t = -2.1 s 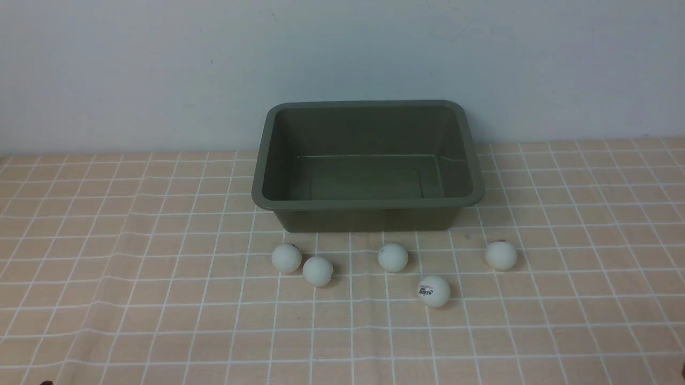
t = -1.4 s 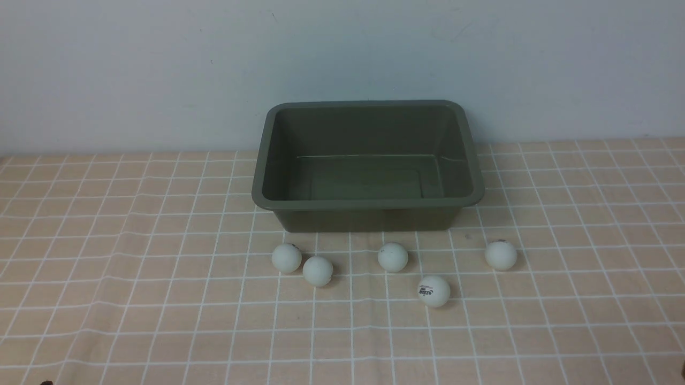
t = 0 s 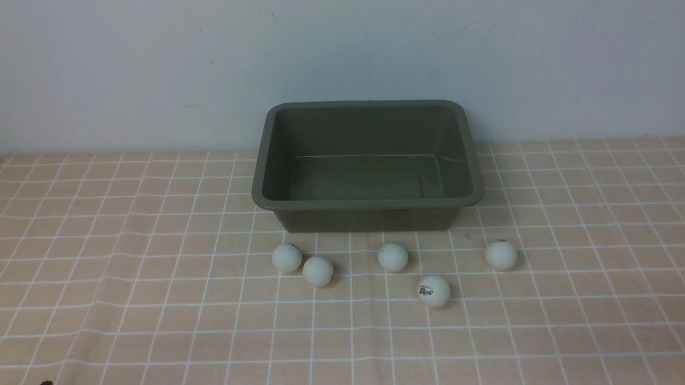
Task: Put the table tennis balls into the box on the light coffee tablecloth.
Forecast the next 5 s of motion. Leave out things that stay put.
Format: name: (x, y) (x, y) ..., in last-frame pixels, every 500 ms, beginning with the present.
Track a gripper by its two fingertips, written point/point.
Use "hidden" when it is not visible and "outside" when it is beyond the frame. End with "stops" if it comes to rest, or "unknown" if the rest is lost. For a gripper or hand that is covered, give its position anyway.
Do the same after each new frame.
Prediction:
robot's left gripper: outside outside outside outside (43, 378)/(74, 367) (52, 355)/(91, 363) (62, 320)/(105, 337) (60, 287)/(104, 319) (54, 272)/(99, 303) (55, 274)/(101, 306) (61, 286)/(104, 318)
robot's right gripper: outside outside outside outside outside outside outside (637, 305)/(675, 281) (590, 242)/(623, 228) (519, 238)/(547, 227) (495, 244)/(520, 233)

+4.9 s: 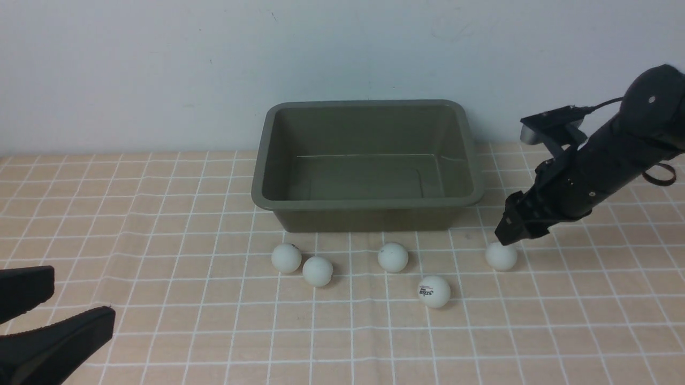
white table tennis ball: (501, 255) (501, 255) (501, 255) (501, 255) (483, 168) (456, 163) (435, 190) (428, 179) (427, 155) stops
robot's left gripper: (60, 285)/(104, 318) (61, 286)/(105, 318) (61, 286)/(105, 318) (61, 287)/(105, 319) (64, 293)/(107, 326) (68, 306)/(110, 340) (71, 315)/(112, 349) stops
robot's right gripper: (501, 238)/(527, 228) (496, 256)/(521, 243) (490, 254)/(515, 242) (485, 264)/(506, 253) (500, 177)/(522, 167) (434, 164)/(452, 157) (459, 106)/(491, 88) (498, 105)/(539, 88) (442, 276)/(480, 257) (422, 286)/(455, 271) (420, 301)/(451, 287)

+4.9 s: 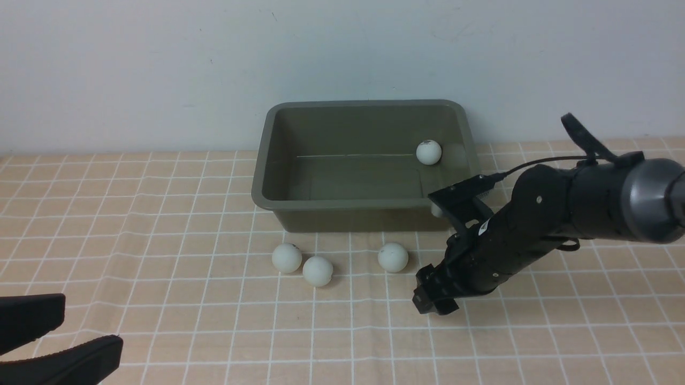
white table tennis ball: hidden hidden (407, 168) (390, 164) (398, 199) (401, 209) (394, 209) (387, 207) stops
robot's left gripper: (70, 313)/(112, 346) (70, 313)/(112, 346) (70, 313)/(112, 346) (70, 314)/(112, 347) (67, 315)/(109, 348) (62, 301)/(105, 332) (164, 291)/(191, 312) (213, 225)/(243, 237) (244, 232)/(272, 241) (264, 248)/(291, 260) (263, 250)/(291, 262)
robot's right gripper: (421, 303)/(453, 288) (422, 293)/(443, 282) (410, 202)/(432, 188) (370, 171)/(391, 160) (402, 107)/(428, 90) (394, 95)/(424, 75) (364, 125)/(393, 103) (358, 128)/(387, 107) stops

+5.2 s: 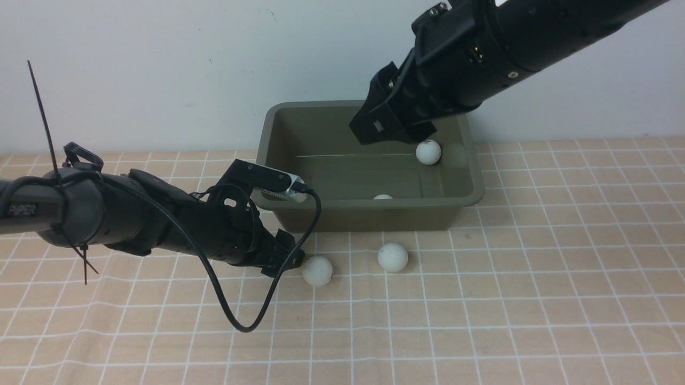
white table tennis ball: hidden hidden (331, 222) (312, 143) (310, 194) (333, 185) (361, 177) (387, 175) (406, 175) hidden (405, 176)
white table tennis ball: (317, 271) (344, 277) (341, 281) (341, 276) stops
robot's left gripper: (271, 246)/(298, 258) (284, 249)/(301, 256) (323, 229)/(339, 240) (304, 141)/(323, 150) (294, 136)/(321, 149) (280, 53)/(309, 69) (149, 126)/(186, 145) (100, 133)/(142, 153) (102, 135)/(144, 154) (101, 144)/(142, 164) (101, 145)/(142, 165)
robot's right gripper: (359, 131)/(388, 110) (359, 130)/(388, 109) (371, 124)/(400, 102) (371, 124)/(400, 102) (370, 124)/(399, 102) (367, 118)/(395, 94) (335, 136)/(364, 113) (361, 242)/(389, 223) (379, 244)/(408, 240) (378, 263)/(406, 260) (375, 245)/(403, 243)

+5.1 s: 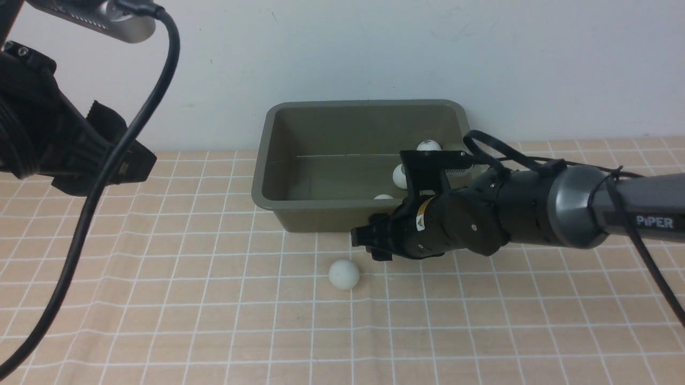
white table tennis ball: (405, 176) (394, 178) (384, 179) (385, 181) (389, 184) hidden hidden hidden (382, 180) (393, 174) (395, 177)
white table tennis ball: (344, 274) (344, 274) (344, 274) (344, 274) (344, 274) hidden hidden hidden (356, 186) (360, 168) (363, 171)
robot's left gripper: (101, 145)/(142, 165) (105, 145)/(145, 165) (196, 202)/(226, 219) (278, 245)/(303, 257) (328, 245)/(355, 258) (334, 270)/(357, 281) (372, 195)/(393, 208) (338, 130)/(358, 140) (352, 115)/(378, 132) (302, 103)/(327, 117) (330, 268)/(343, 278)
robot's right gripper: (374, 242)/(402, 241) (383, 217)/(413, 209) (463, 94)/(505, 81) (507, 77)/(554, 61) (509, 75)/(556, 59) (518, 68)/(566, 49) (523, 59)/(571, 37) stops

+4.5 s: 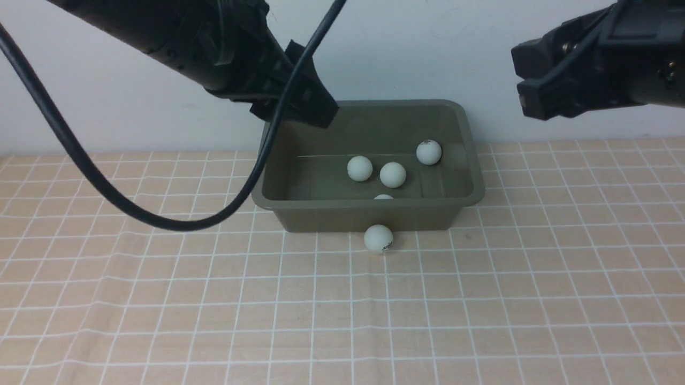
white table tennis ball: (360, 168) (363, 171) (367, 175) (369, 178) (370, 179) (370, 181) (370, 181) (370, 181) (370, 181) (370, 181) hidden
white table tennis ball: (378, 238) (378, 238) (378, 238) (378, 238) (378, 238) (378, 238) (381, 238) (384, 237) (398, 234) (405, 201) (389, 156)
robot's left gripper: (302, 103)/(327, 117) (330, 268)/(343, 278) (344, 251)/(366, 260) (357, 250)/(392, 262) (372, 242)/(407, 254) (369, 239)/(404, 252) (377, 233)/(411, 246) (375, 243)/(403, 254) (384, 237)/(406, 245) (430, 216)/(454, 230) (326, 138)/(348, 149)
robot's right gripper: (526, 58)/(568, 39) (526, 57)/(568, 39) (525, 56)/(567, 37) (514, 37)/(556, 18) (516, 30)/(558, 10) (514, 22)/(557, 1) stops

